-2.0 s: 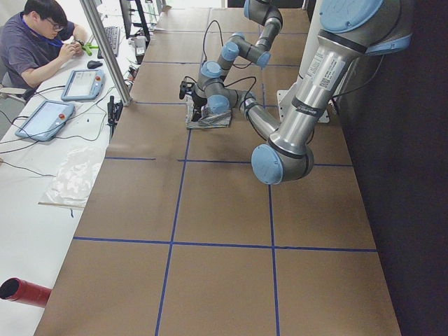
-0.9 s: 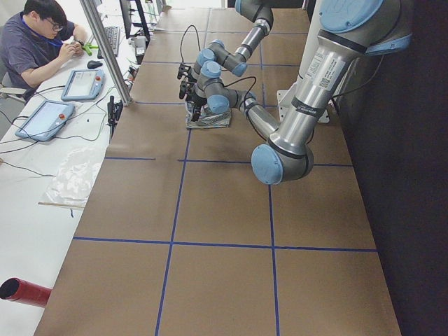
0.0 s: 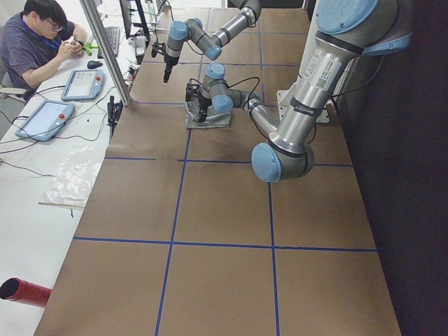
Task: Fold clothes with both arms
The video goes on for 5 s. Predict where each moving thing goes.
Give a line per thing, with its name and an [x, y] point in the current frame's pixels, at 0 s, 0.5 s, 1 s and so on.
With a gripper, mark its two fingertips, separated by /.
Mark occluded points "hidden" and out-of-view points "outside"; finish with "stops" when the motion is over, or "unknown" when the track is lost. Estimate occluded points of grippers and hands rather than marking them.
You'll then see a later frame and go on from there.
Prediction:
robot's left gripper: [200, 122]/[202, 108] [213, 122]/[213, 109] [212, 126]/[212, 114] [191, 129]/[192, 118] [164, 134]/[167, 123] [156, 134]/[162, 121] [156, 136]/[162, 123] [156, 136]/[162, 123] stops
robot's right gripper: [166, 81]/[169, 71] [168, 79]/[171, 69] [169, 79]/[172, 68] [169, 79]/[172, 68] [169, 79]/[172, 68] [186, 78]/[189, 68] [214, 80]/[214, 70] [217, 88]/[217, 78] [215, 93]/[216, 83] [215, 94]/[215, 83] [210, 86]/[211, 76]

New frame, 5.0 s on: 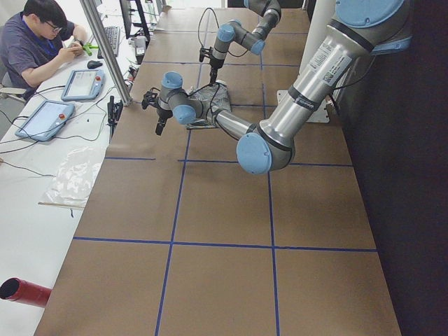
robot's left gripper: [159, 135]/[165, 121] [167, 139]/[174, 125] [155, 171]/[168, 157] [161, 213]/[175, 196] [188, 243]/[195, 220] [196, 241]/[201, 218] [192, 237]/[198, 214] [190, 237]/[197, 214] [192, 244]/[199, 220] [193, 249]/[200, 224] [192, 247]/[199, 223]
robot's right gripper: [210, 86]/[211, 76] [204, 63]/[204, 54] [201, 35]/[199, 27] [215, 26]/[214, 18] [222, 21]/[223, 14] [224, 16]/[225, 10] [224, 13]/[224, 7] [228, 14]/[229, 8] [234, 11]/[235, 5] stops

